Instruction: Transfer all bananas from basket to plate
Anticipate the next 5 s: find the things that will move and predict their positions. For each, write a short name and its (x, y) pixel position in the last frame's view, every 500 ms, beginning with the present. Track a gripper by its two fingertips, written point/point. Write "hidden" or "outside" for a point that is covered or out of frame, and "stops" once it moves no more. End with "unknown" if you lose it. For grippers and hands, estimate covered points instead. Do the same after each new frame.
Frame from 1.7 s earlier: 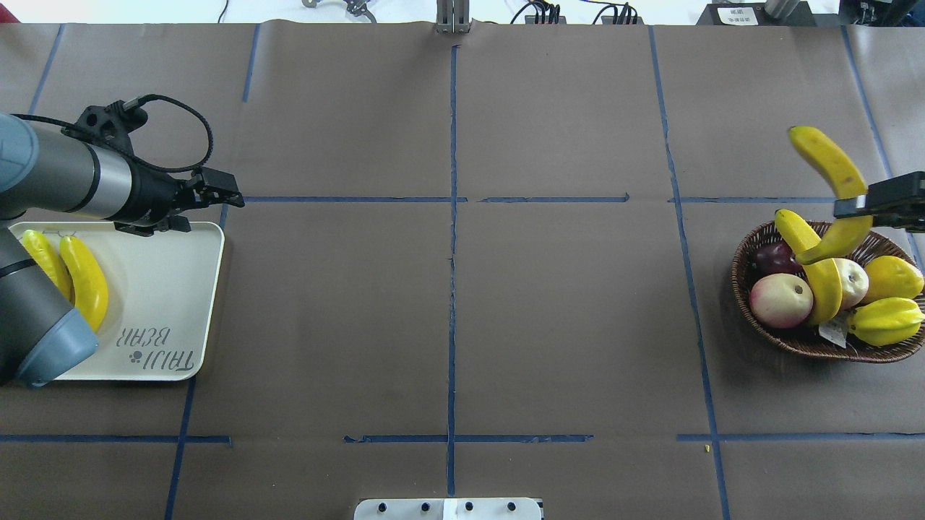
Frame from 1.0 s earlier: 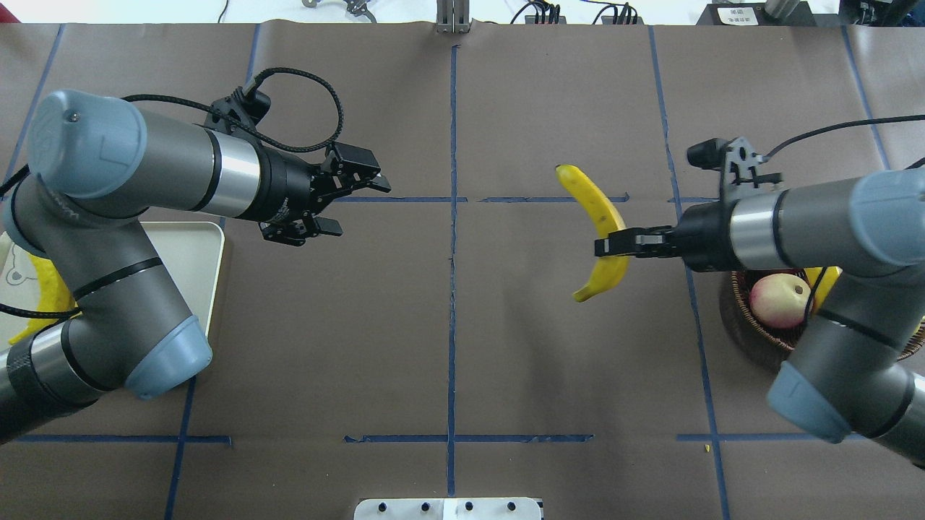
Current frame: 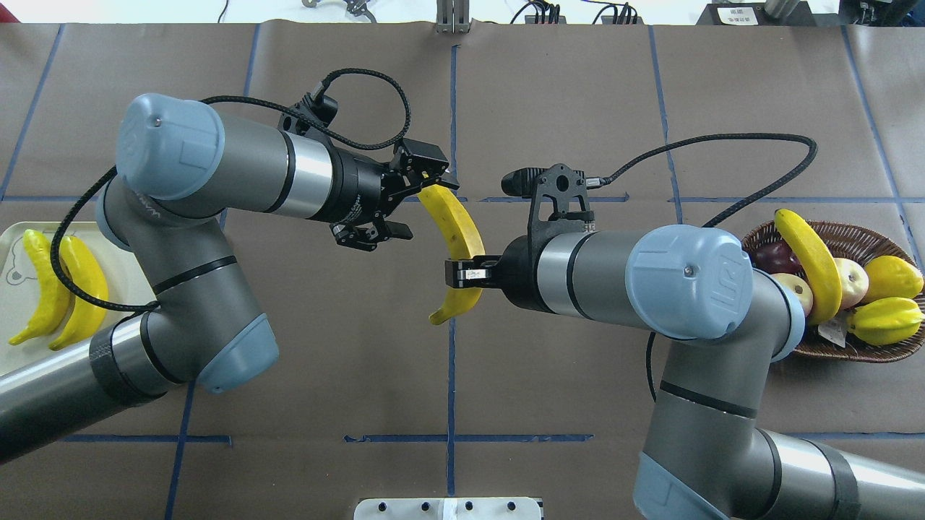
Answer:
darker yellow banana: (460, 250) (454, 249) (448, 248) (443, 247) (355, 250) (227, 269) (161, 284) (131, 289) hidden hidden hidden
robot's left gripper: (410, 230)/(452, 185) (422, 228)/(463, 185) (441, 220)/(457, 204) (434, 212)/(449, 197) (361, 208)/(377, 196) (224, 230)/(243, 222) (154, 252)/(174, 244) (124, 249)/(145, 242) (101, 244)/(149, 231) (167, 214)/(222, 192) (271, 226)/(322, 199)
robot's right gripper: (448, 269)/(477, 267) (442, 278)/(470, 275) (439, 279)/(472, 275) (432, 279)/(495, 273) (453, 288)/(521, 281) (515, 255)/(583, 254) (532, 240)/(599, 241) (536, 234)/(603, 236) (544, 227)/(611, 231) (635, 221)/(699, 224) (736, 236)/(799, 233)

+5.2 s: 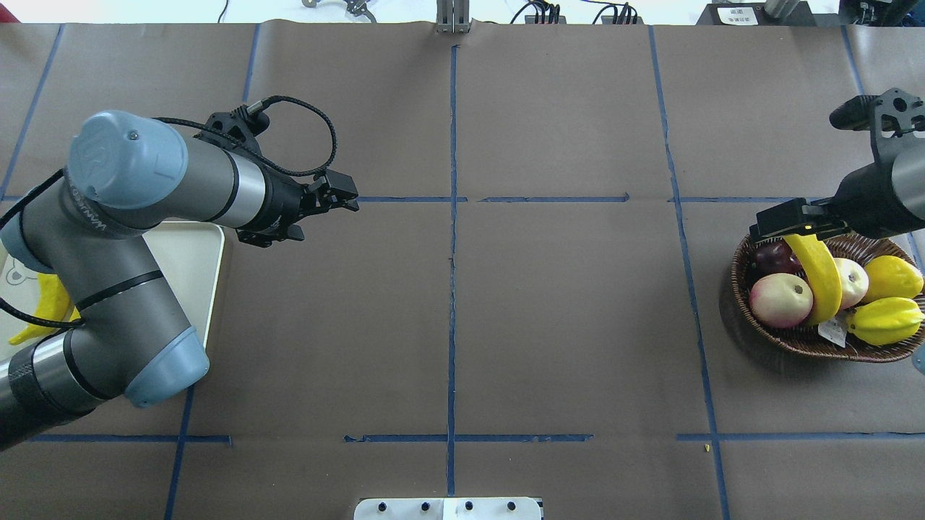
bright yellow banana: (815, 264) (815, 264) (815, 264) (815, 264) (820, 262) (852, 242) (851, 209) (706, 198) (565, 220) (502, 259) (457, 286)
robot's left gripper: (300, 232)/(350, 205) (310, 232)/(359, 205) (307, 234)/(356, 206) (306, 234)/(355, 208) (306, 233)/(355, 207) (307, 233)/(356, 206) (309, 233)/(358, 206) (314, 231)/(362, 204) (329, 225)/(375, 195) (362, 220)/(403, 180) (392, 236)/(434, 194)
robot's right gripper: (752, 236)/(812, 234) (787, 250)/(843, 249) (801, 264)/(854, 265) (794, 272)/(846, 272) (805, 274)/(833, 273) (852, 251)/(871, 251) (866, 213)/(883, 214) (698, 192)/(716, 197) (545, 233)/(565, 240) (488, 283)/(508, 287) (444, 303)/(465, 307)

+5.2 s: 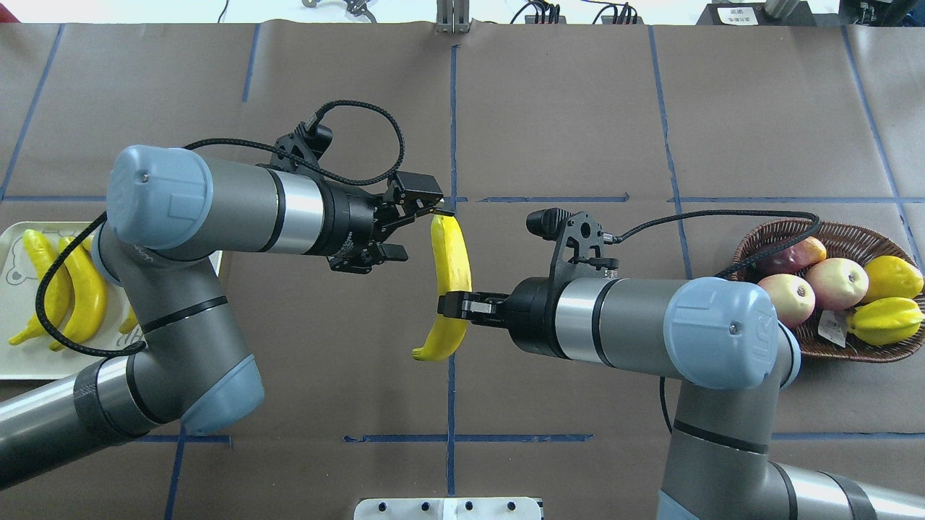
bright yellow banana: (449, 289) (449, 293) (447, 302) (443, 299) (414, 275) (321, 263) (231, 272) (178, 285) stops
robot's left gripper: (406, 251)/(448, 210) (427, 271)/(471, 233) (441, 267)/(464, 247) (442, 261)/(457, 249) (422, 244)/(436, 231) (320, 228)/(335, 219) (224, 245)/(240, 237) (173, 258)/(190, 251) (149, 263)/(191, 250) (138, 237)/(190, 220) (68, 185)/(128, 181)
robot's right gripper: (440, 304)/(461, 307) (439, 304)/(460, 307) (438, 305)/(460, 308) (426, 307)/(475, 313) (429, 304)/(486, 311) (481, 291)/(543, 300) (572, 243)/(632, 249) (603, 227)/(663, 234) (627, 213)/(687, 220) (694, 180)/(753, 185) (792, 153)/(849, 148)

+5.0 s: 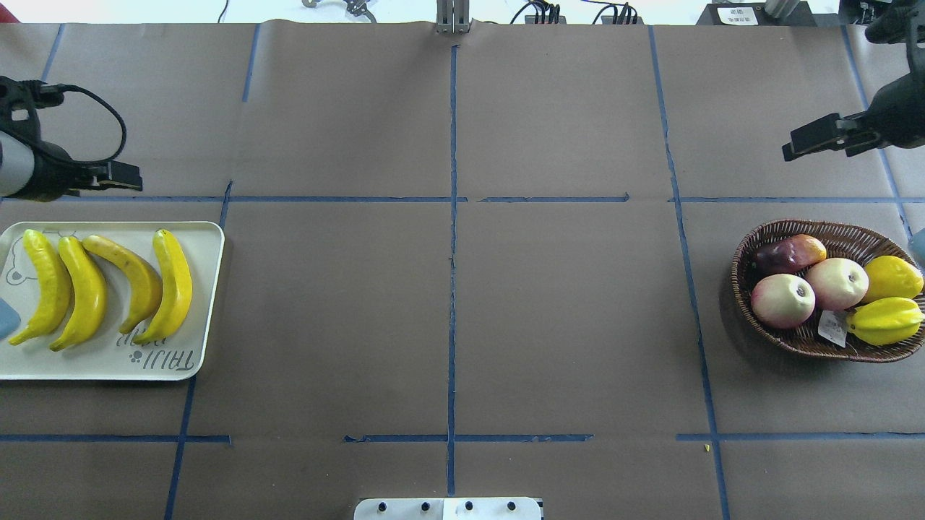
robot's left gripper: (79, 190)/(138, 185) outside outside outside outside outside outside stops
robot's right gripper: (783, 155)/(840, 151) (897, 146)/outside outside outside outside outside outside outside stops

